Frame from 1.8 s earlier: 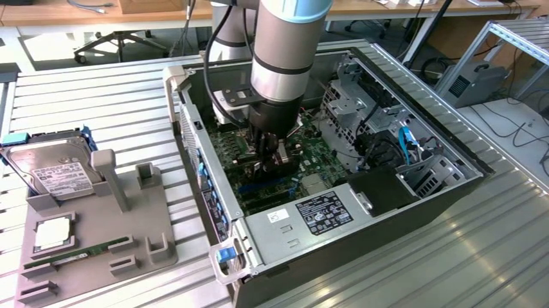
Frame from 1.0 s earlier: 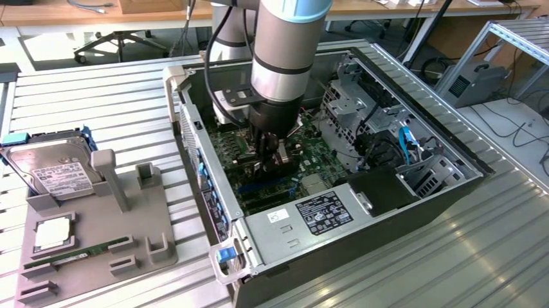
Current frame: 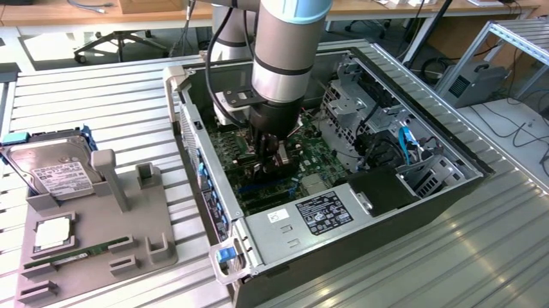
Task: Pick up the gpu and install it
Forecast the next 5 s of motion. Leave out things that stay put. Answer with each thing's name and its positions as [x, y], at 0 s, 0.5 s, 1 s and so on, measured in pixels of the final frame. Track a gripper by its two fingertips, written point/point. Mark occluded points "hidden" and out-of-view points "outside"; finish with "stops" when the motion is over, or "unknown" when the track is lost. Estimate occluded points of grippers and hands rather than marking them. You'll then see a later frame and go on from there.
gripper: [261, 167]/[265, 174] [261, 167]/[265, 174] [261, 167]/[265, 174] [261, 167]/[265, 174] [261, 165]/[266, 176] [260, 163]/[267, 175] [261, 156]/[268, 169] [262, 153]/[269, 165] [264, 153]/[267, 159] [269, 154]/[270, 154] [276, 153]/[276, 153]

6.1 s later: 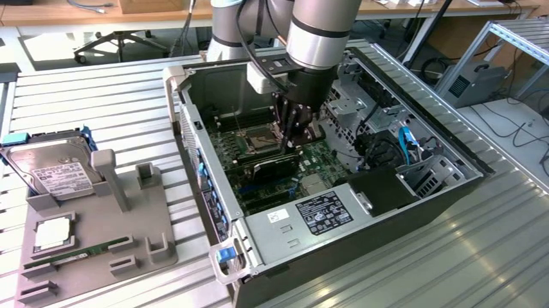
gripper: [286, 150]/[286, 150] [286, 150]/[286, 150] [286, 150]/[286, 150] [282, 151]/[282, 152] [275, 153]/[275, 153] [269, 154]/[269, 154] [264, 155]/[264, 155] [258, 157]/[259, 157] [255, 159]/[255, 159] [252, 161]/[252, 161] [251, 161]/[251, 161]

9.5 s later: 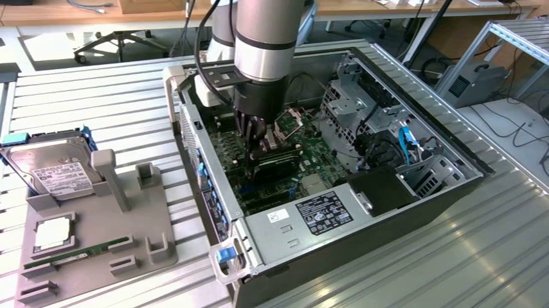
gripper: [250, 161]/[250, 162] [250, 162]/[250, 162] [250, 162]/[250, 162] [250, 163]/[250, 163] [250, 163]/[250, 163] [250, 160]/[251, 160] [251, 155]/[251, 155] [246, 155]/[246, 155] [240, 157]/[240, 157] [231, 159]/[231, 159] [226, 160]/[226, 161]

